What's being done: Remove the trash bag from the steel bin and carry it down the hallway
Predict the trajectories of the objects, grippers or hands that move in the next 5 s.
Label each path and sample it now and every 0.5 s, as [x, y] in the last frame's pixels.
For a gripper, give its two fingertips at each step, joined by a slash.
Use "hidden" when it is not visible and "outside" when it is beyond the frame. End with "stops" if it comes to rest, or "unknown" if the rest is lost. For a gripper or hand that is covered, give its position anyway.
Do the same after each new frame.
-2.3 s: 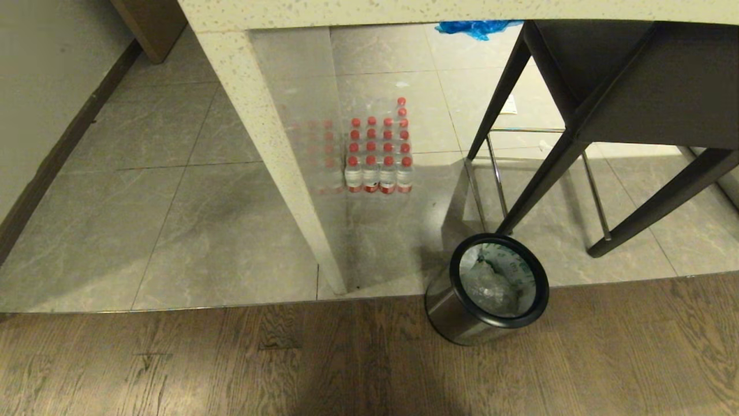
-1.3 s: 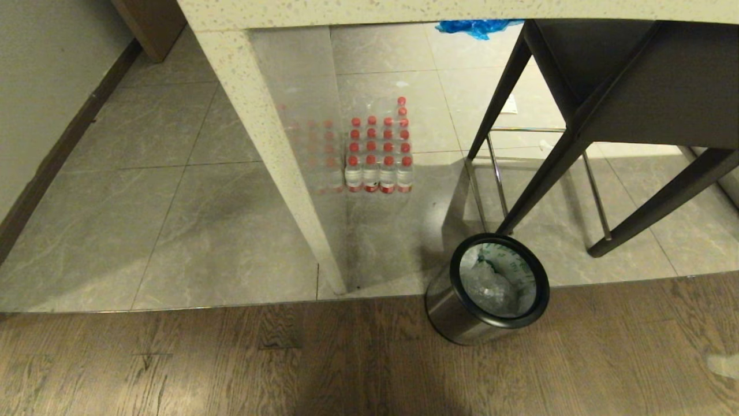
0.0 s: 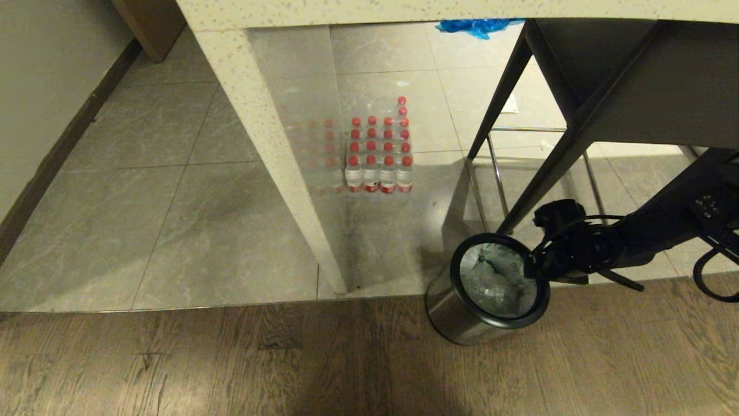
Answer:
steel bin sleeve with black rim: [487, 289] [495, 277] [512, 261] [570, 248] [629, 235] [692, 296] [703, 331] [690, 321] [672, 302] [665, 308] [670, 315]
white plastic trash bag: [497, 281] [503, 267] [509, 263] stops
steel inner bin with black base: [485, 291] [491, 283] [495, 277] stops
robot's right gripper: [525, 267]/[559, 271] [543, 260]/[554, 261] [560, 240]/[572, 240] [625, 223]/[640, 222] [729, 192]/outside outside outside outside [737, 288]/outside [709, 294]/[724, 301] [716, 295]/outside

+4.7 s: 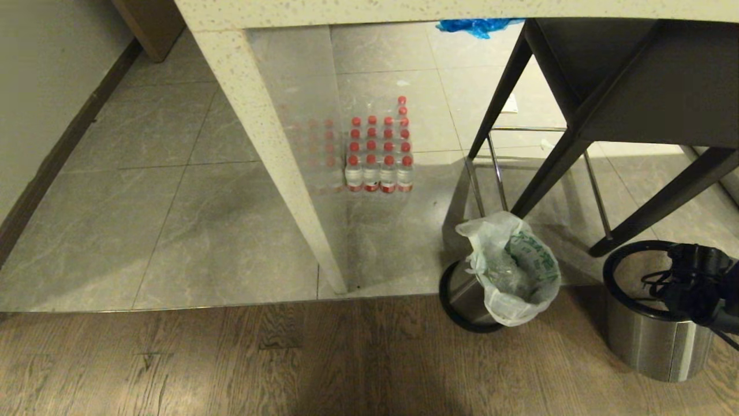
steel bin sleeve with black rim: [663, 310] [674, 318] [703, 340] [709, 344] stops
robot's right gripper: [703, 296]/[730, 308] [730, 292]/outside outside [686, 256]/[734, 270] [621, 262]/[622, 262] [560, 237]/[570, 238] [497, 219]/[527, 222] [490, 213]/[528, 214] [497, 211]/[538, 214] [493, 217]/[528, 206] [495, 229]/[524, 211]

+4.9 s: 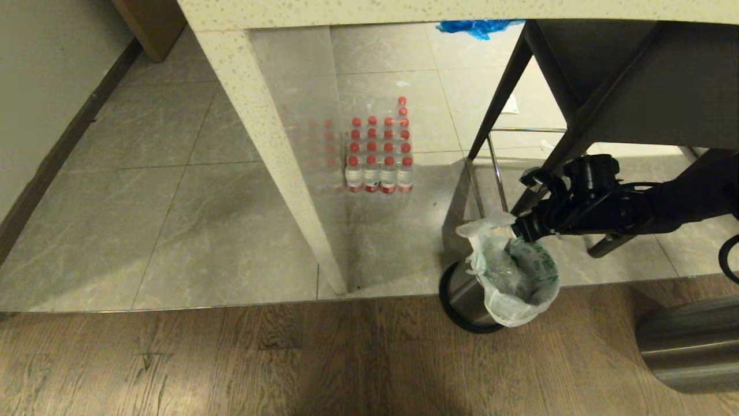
robot's right gripper: [495, 228]/[524, 211] [494, 237]/[520, 218] [501, 239]/[524, 217] [508, 235]/[524, 208] [504, 235]/[519, 208] [500, 240]/[514, 215] [501, 242]/[515, 217] [502, 238]/[517, 212] [508, 227]/[514, 218] [512, 219]/[513, 218] [525, 213]/[525, 213]

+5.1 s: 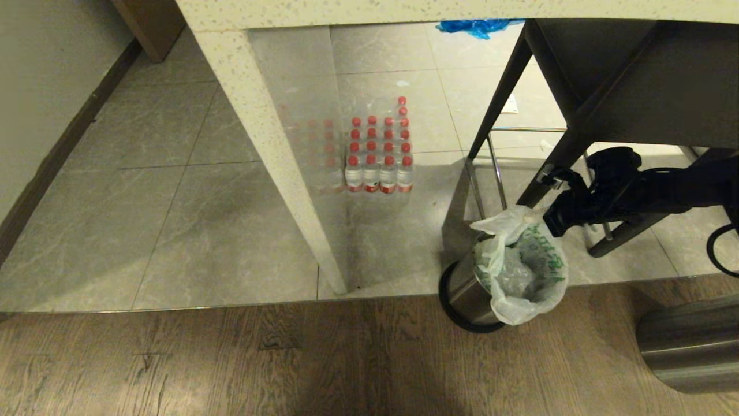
white plastic trash bag: [520, 265] [521, 267] [522, 270] [535, 259] [561, 229] [612, 217] [648, 361] [657, 395] stops
robot's right gripper: [528, 214]/[529, 213] [546, 231]/[546, 231] [554, 229]/[554, 228] [580, 213]/[581, 213] [630, 175]/[632, 175] [694, 172]/[696, 172] outside outside outside stops

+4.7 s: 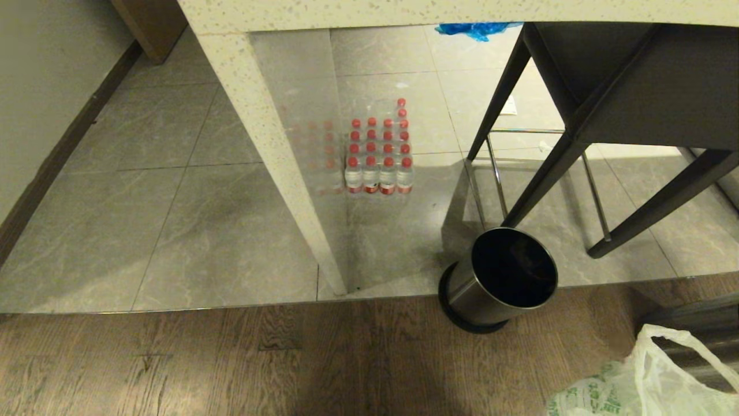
steel bin sleeve with black rim: [709, 344] [704, 347] [699, 350] [696, 358] [693, 366] [689, 369] [697, 368] [723, 379] hidden hidden hidden
white plastic trash bag: [656, 395] [662, 395] [668, 395] [674, 392] [677, 391] stops
steel inner bin with black base: [498, 280] [493, 293] [489, 306] [486, 323] [483, 337] [480, 344] [493, 344] [533, 345] [572, 347] [613, 350] [639, 348]

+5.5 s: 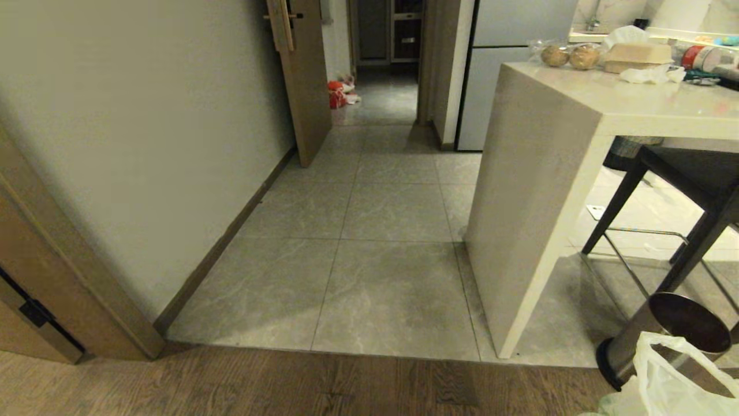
steel inner bin with black base: [663, 347] [689, 360] [716, 373] [736, 388] [736, 399] hidden hidden hidden hidden hidden hidden

